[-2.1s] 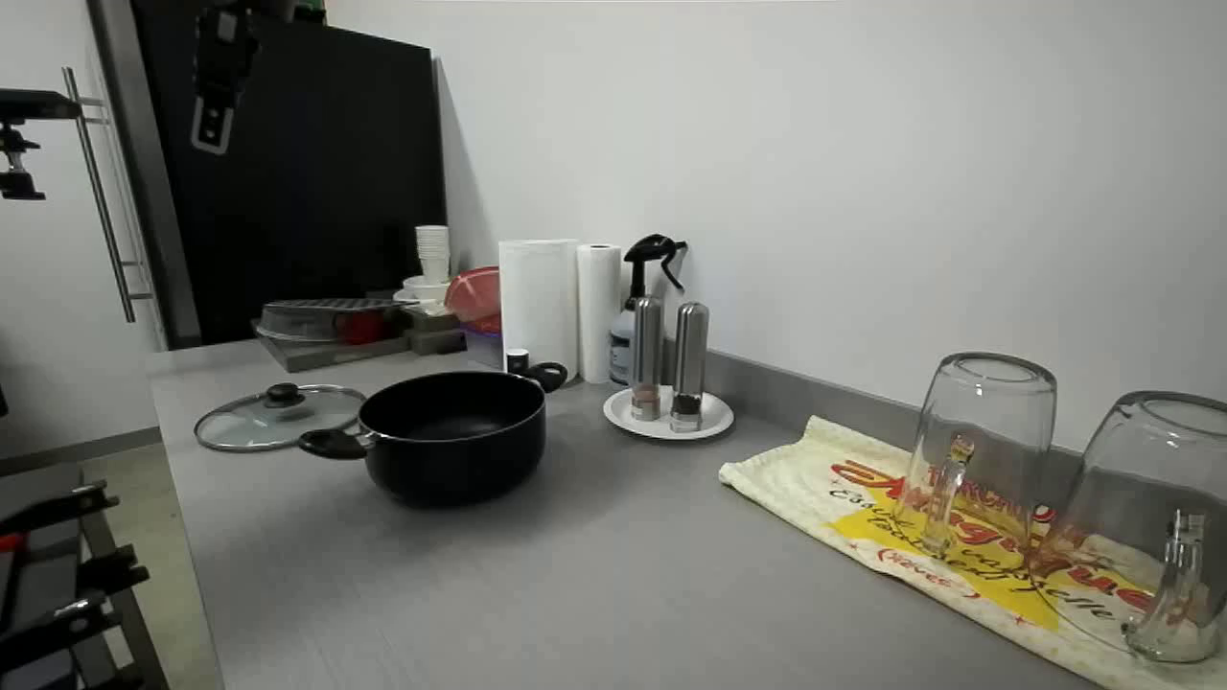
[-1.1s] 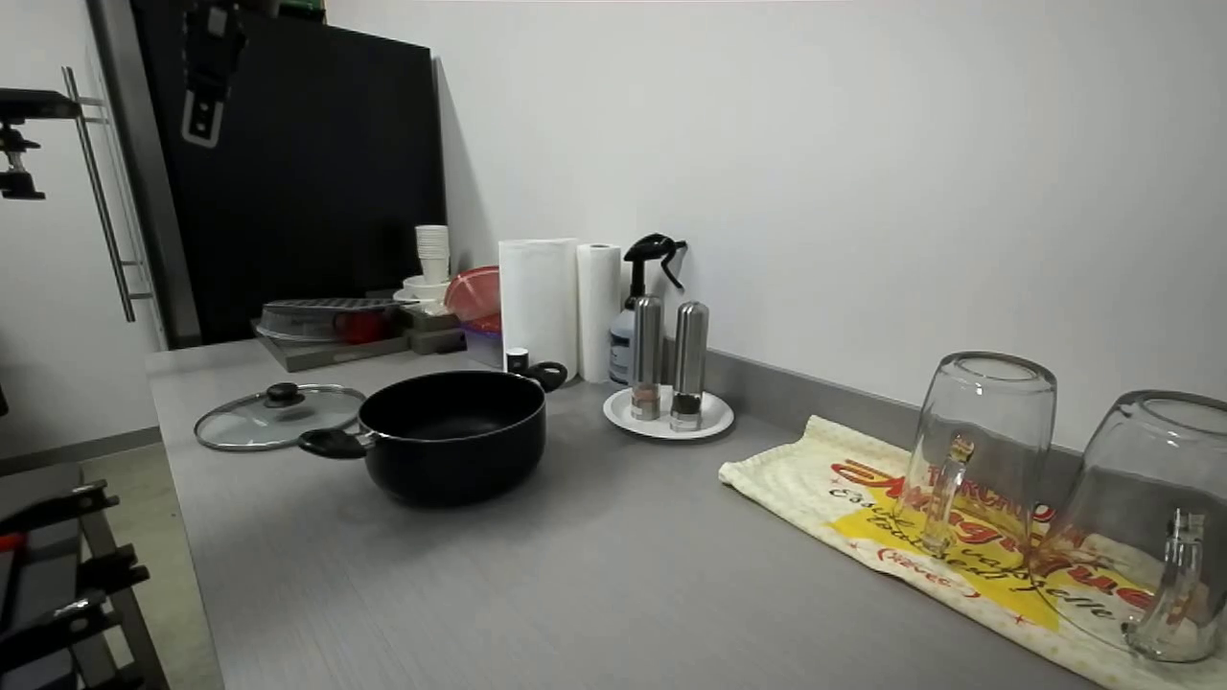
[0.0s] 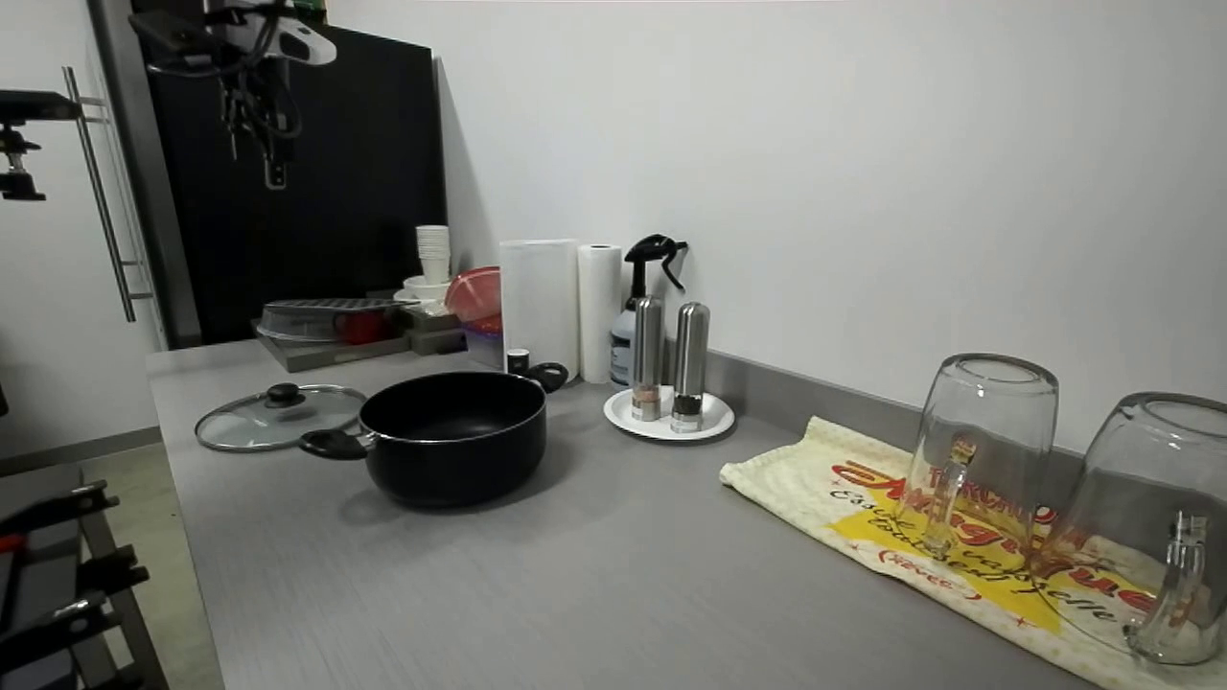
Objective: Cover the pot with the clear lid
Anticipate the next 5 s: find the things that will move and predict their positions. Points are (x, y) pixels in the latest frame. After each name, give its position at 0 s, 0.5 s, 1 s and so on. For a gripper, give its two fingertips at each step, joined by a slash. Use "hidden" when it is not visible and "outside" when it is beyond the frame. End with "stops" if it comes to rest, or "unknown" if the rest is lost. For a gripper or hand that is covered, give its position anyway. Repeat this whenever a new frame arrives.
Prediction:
gripper: (278, 186)/(249, 162) (282, 187)/(252, 162) (282, 187)/(252, 162) (273, 196)/(243, 172) (249, 221)/(218, 197) (256, 222)/(223, 199) (283, 230)/(241, 219) (282, 259)/(238, 252) (258, 293)/(214, 285) (289, 306)/(249, 300) (312, 319)/(275, 312)

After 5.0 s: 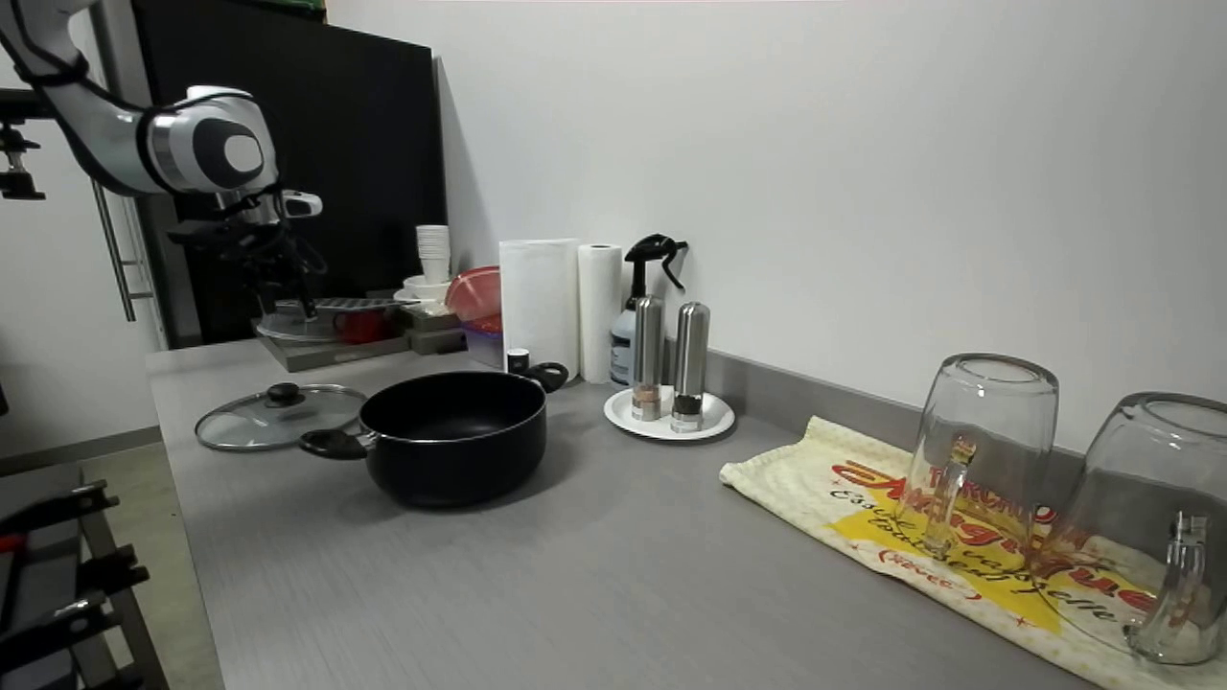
gripper: (312, 319)/(275, 312) (308, 333)/(272, 326) (293, 350)/(256, 342) (281, 375)/(244, 368) (279, 379)/(244, 371) (285, 386)/(250, 379) (300, 378)/(265, 372) (305, 384)/(270, 378) (308, 387)/(273, 381) (303, 396)/(282, 392) (303, 396)/(285, 393)

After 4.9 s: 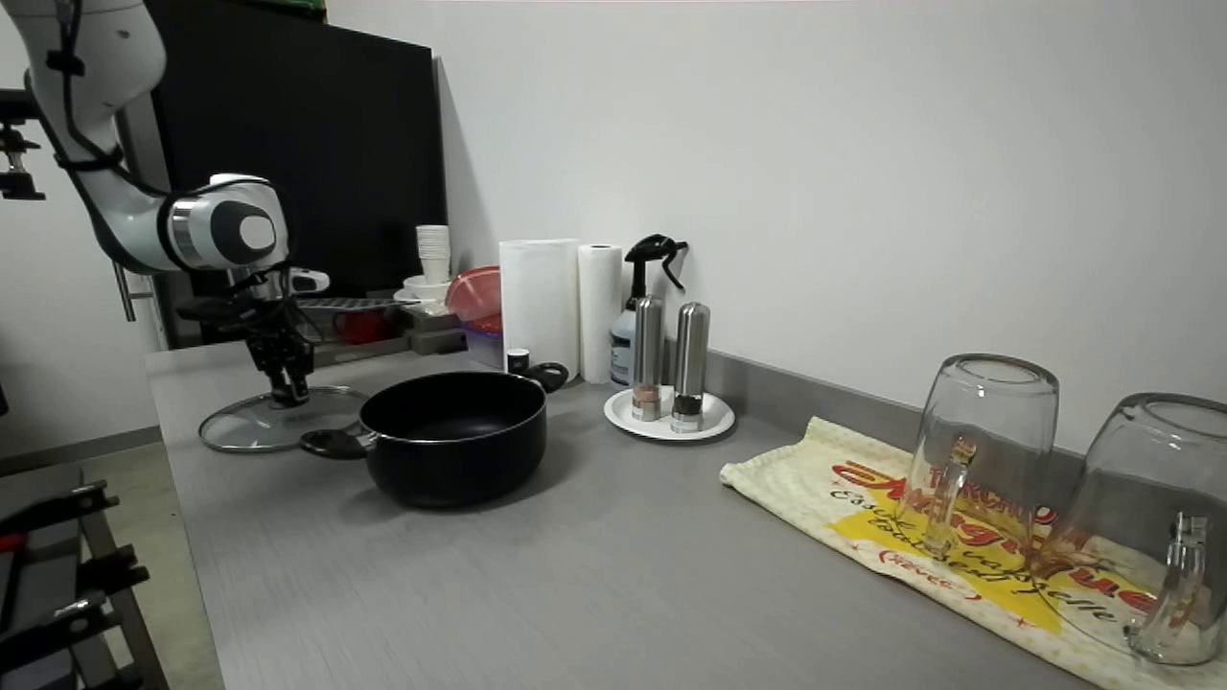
clear glass lid with black knob: (286, 418) (307, 395) (346, 341) (380, 301) (413, 302) (431, 311) (439, 326) (431, 345) (425, 352) (421, 367) (436, 362)
gripper: (302, 396)/(283, 393) (323, 377)/(306, 373) (358, 317)/(342, 314) (393, 279)/(377, 276) (426, 280)/(412, 277) (443, 288)/(432, 285) (451, 305)/(441, 299) (440, 322)/(433, 316) (436, 324)/(428, 318) (428, 355)/(416, 349) (450, 340)/(437, 336)

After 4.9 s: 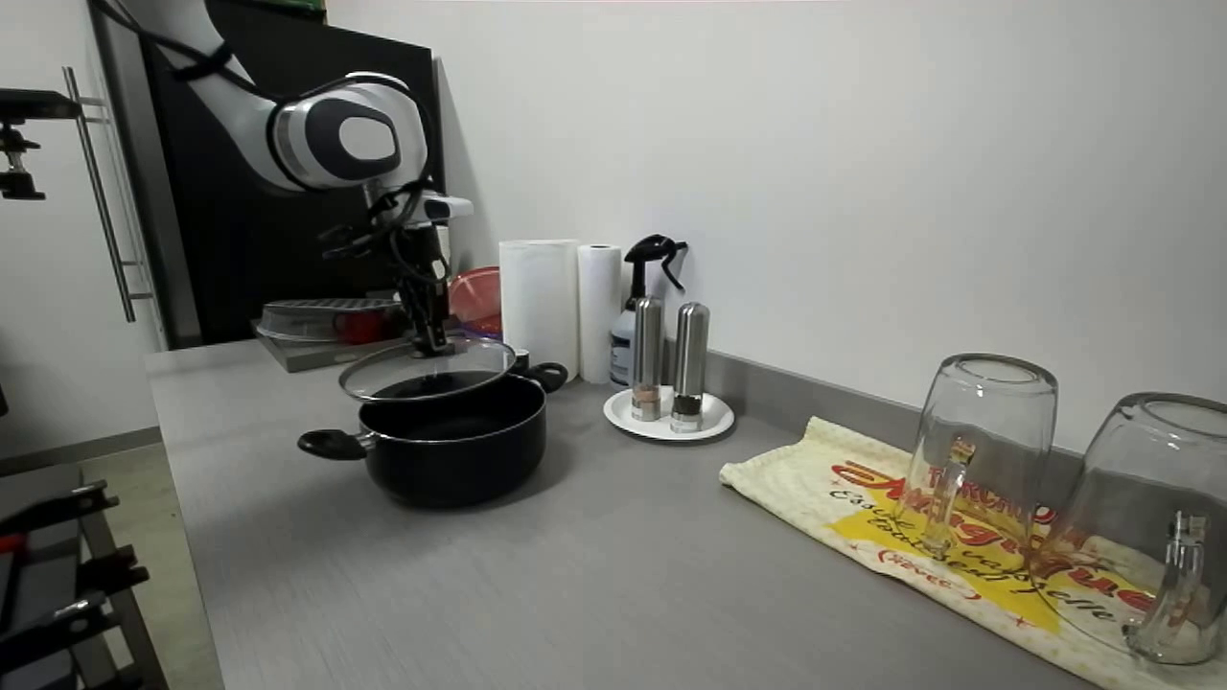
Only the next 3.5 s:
clear glass lid with black knob: (427, 368) (458, 345) (466, 354) (467, 379) (465, 393) (456, 399) (446, 401) (442, 401)
gripper: (441, 349)/(428, 344) (472, 323)/(458, 319) (480, 334)/(466, 329) (482, 358)/(469, 354) (481, 373)/(468, 367) (471, 379)/(459, 373) (456, 383)/(447, 374) (453, 383)/(444, 374)

